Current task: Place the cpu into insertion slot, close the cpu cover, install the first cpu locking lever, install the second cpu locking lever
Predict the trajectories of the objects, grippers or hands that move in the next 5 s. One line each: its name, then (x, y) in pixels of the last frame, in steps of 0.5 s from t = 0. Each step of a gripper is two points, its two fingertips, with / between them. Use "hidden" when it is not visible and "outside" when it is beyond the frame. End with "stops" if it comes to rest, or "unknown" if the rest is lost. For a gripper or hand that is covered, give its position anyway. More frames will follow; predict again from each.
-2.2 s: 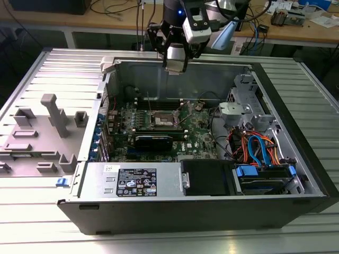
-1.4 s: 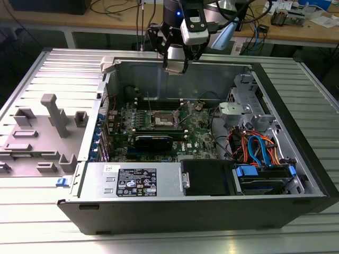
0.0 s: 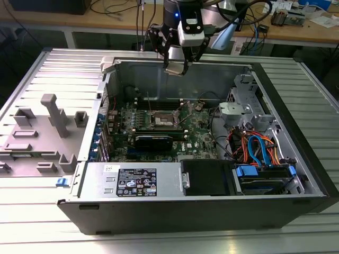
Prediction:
silver CPU chip: (175, 68) (175, 69) (175, 70) (175, 72) (175, 74) stops
gripper: (184, 72)/(167, 68) (184, 73)/(168, 68) (184, 74)/(168, 69) (184, 76)/(168, 70) (183, 78)/(169, 71) (183, 79)/(169, 72) stops

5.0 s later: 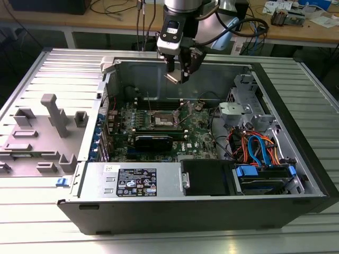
gripper: (183, 81)/(171, 73) (183, 83)/(172, 74) (182, 85)/(173, 75) (182, 86)/(173, 76) stops

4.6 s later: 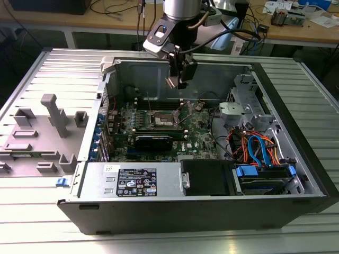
gripper: (181, 88)/(174, 78) (181, 88)/(174, 78) (181, 88)/(174, 78) (180, 88)/(174, 78) (178, 90)/(173, 80) (178, 91)/(173, 81) stops

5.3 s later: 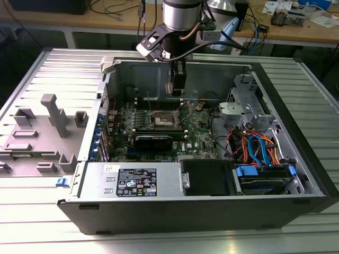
silver CPU chip: (174, 87) (174, 88) (174, 88) (174, 89) (173, 90) (171, 92) (171, 93) (171, 93) (170, 94) (169, 95) (168, 97)
gripper: (176, 95)/(174, 84) (176, 96)/(175, 85) (176, 96)/(175, 85) (176, 96)/(175, 85) (175, 97)/(174, 86) (172, 100)/(172, 89) (172, 100)/(172, 89) (172, 100)/(172, 89) (172, 100)/(172, 89) (172, 102)/(171, 91) (170, 105)/(169, 94)

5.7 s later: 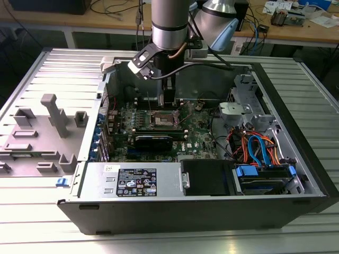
silver CPU chip: (166, 99) (166, 99) (166, 99) (166, 99) (165, 104) (165, 107) (165, 108) (164, 110) (164, 112) (163, 115) (163, 117)
gripper: (167, 107)/(167, 96) (167, 107)/(166, 96) (167, 107)/(166, 96) (167, 107)/(166, 97) (167, 112)/(166, 101) (166, 114)/(166, 104) (166, 116)/(166, 105) (166, 118)/(165, 107) (165, 121)/(164, 110) (164, 123)/(163, 112) (164, 124)/(163, 113)

